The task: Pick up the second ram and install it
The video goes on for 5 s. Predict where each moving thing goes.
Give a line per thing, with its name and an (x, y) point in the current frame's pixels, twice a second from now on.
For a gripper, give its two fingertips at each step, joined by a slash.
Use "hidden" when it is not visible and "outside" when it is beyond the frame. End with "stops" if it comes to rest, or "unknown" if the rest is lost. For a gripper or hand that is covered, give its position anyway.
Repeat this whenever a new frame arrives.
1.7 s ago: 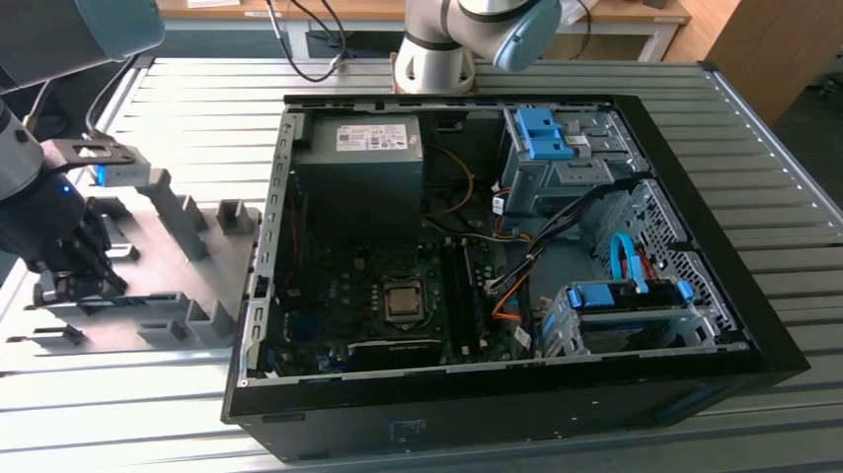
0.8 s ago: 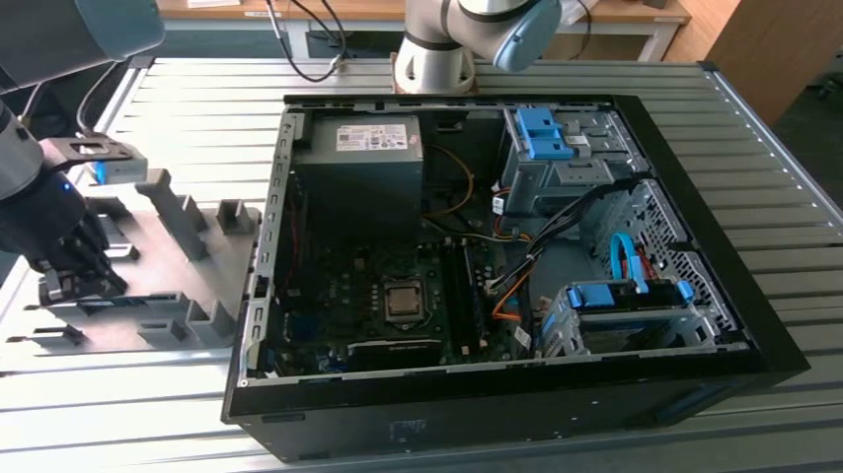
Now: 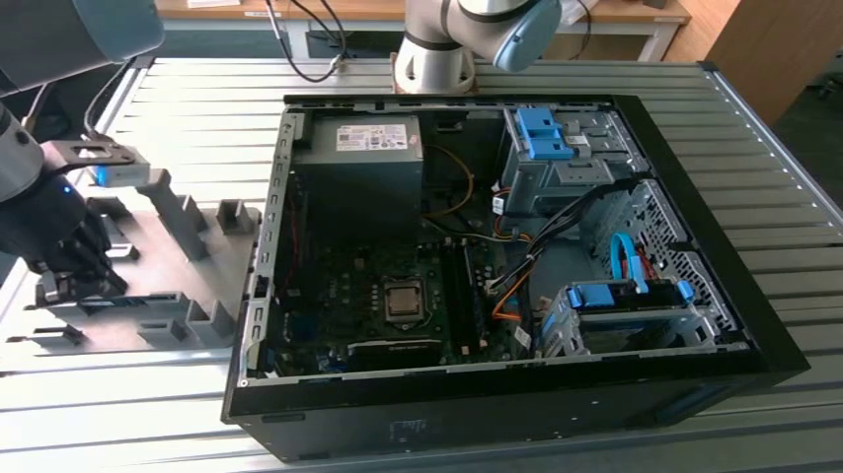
gripper: (144, 292)/(144, 292) (145, 293)/(145, 293) (145, 292)/(145, 292) (145, 292)/(145, 292) (145, 292)/(145, 292) (146, 291)/(144, 294) (147, 288)/(142, 298) (144, 293)/(139, 304) (147, 297)/(143, 308) stops

